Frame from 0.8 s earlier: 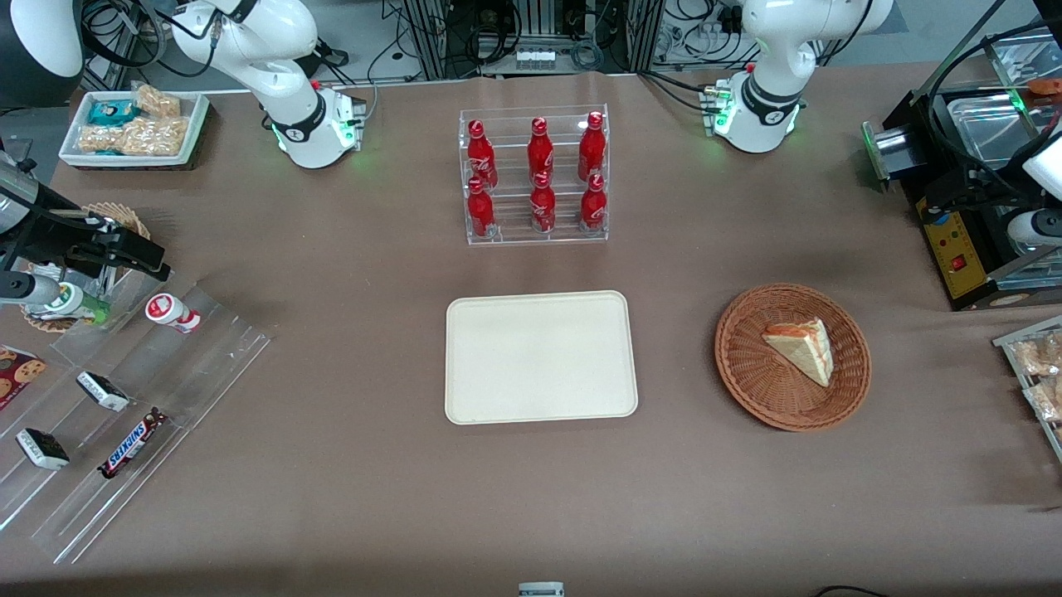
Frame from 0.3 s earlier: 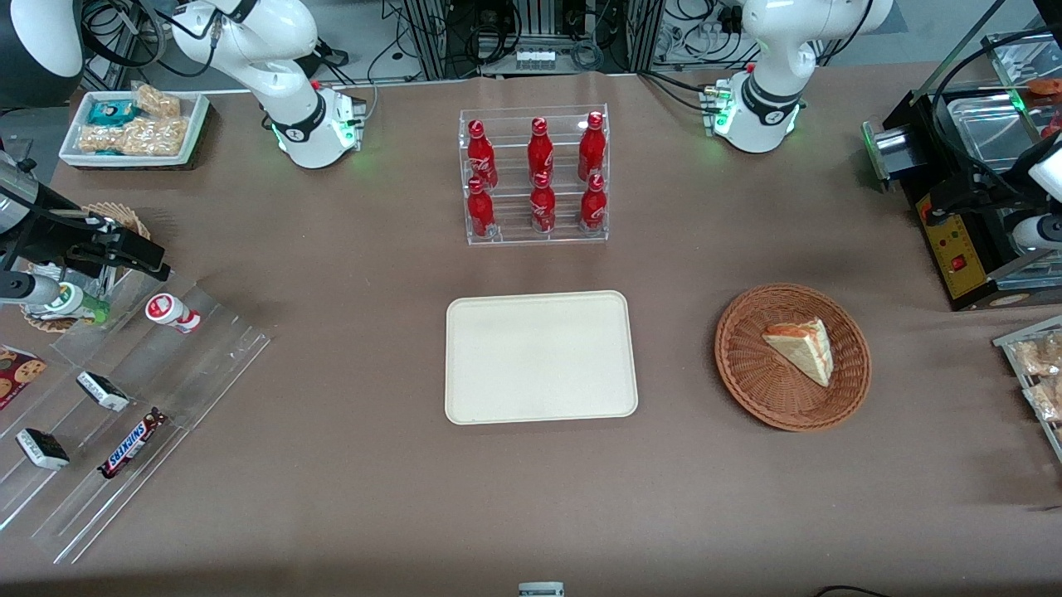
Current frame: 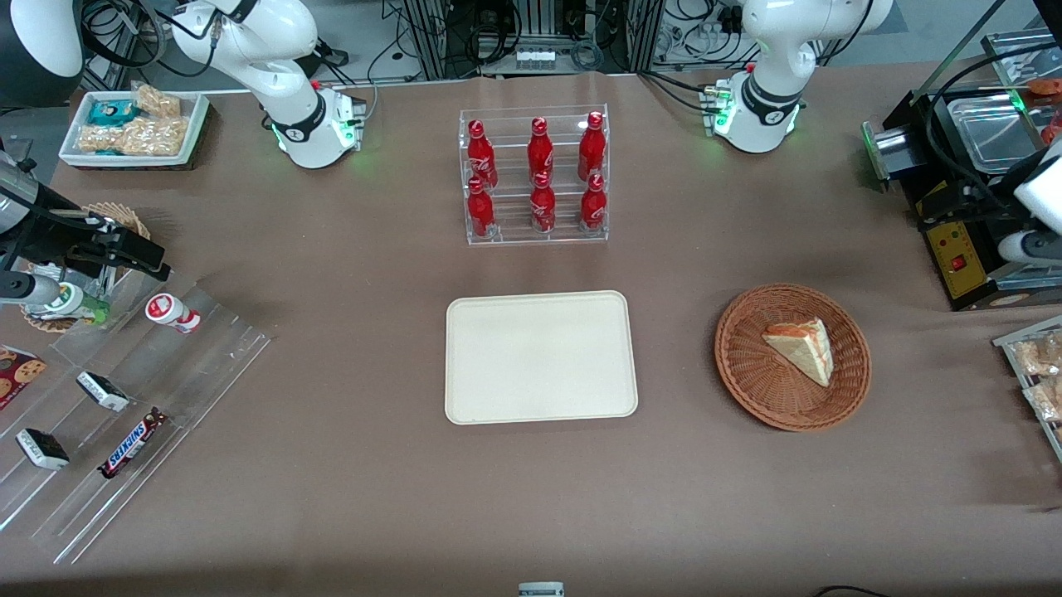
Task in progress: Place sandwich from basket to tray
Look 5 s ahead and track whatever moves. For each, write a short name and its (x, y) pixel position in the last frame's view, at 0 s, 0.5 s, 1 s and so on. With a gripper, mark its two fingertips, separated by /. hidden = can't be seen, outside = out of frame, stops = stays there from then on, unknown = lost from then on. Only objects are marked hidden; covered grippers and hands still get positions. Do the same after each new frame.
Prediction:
triangular sandwich: (803, 348) (803, 348) (803, 348) (803, 348) (802, 348) (798, 348) (764, 352) (627, 372) (583, 367) (546, 360) (544, 362)
gripper: (922, 226)/(990, 231) (886, 276)/(944, 273) (849, 326)/(884, 294) (818, 345)/(843, 309) (803, 354)/(824, 320) (803, 342)/(811, 327) (768, 341)/(775, 334) (622, 350)/(629, 347) (541, 349)/(548, 348) (544, 341)/(551, 340) (529, 342)/(569, 336)

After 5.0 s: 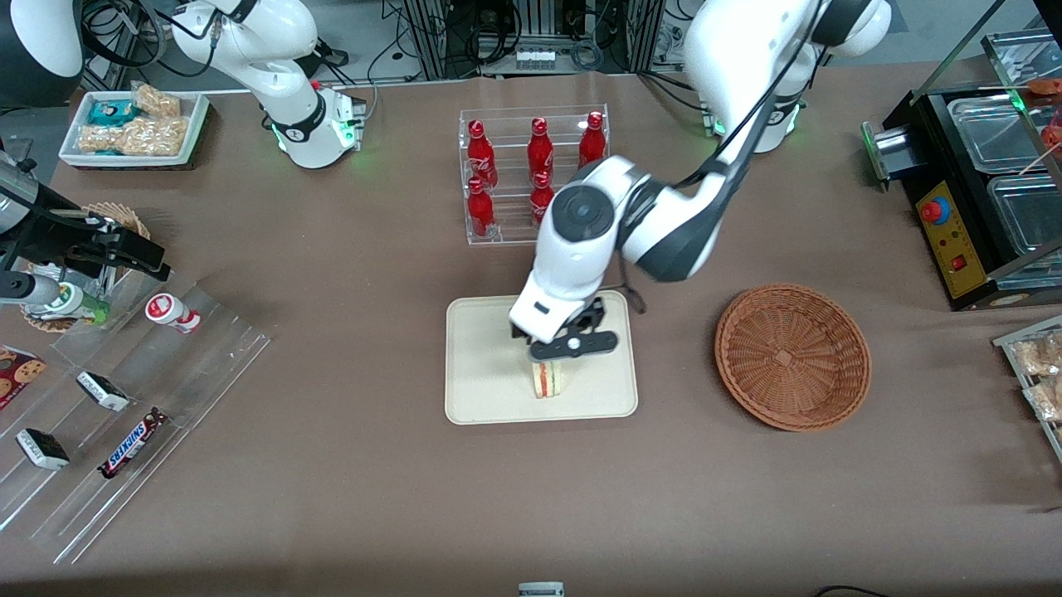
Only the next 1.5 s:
gripper: (531, 341)/(573, 335) (645, 338)/(701, 327) (765, 305)/(825, 296) (860, 244)/(928, 244)

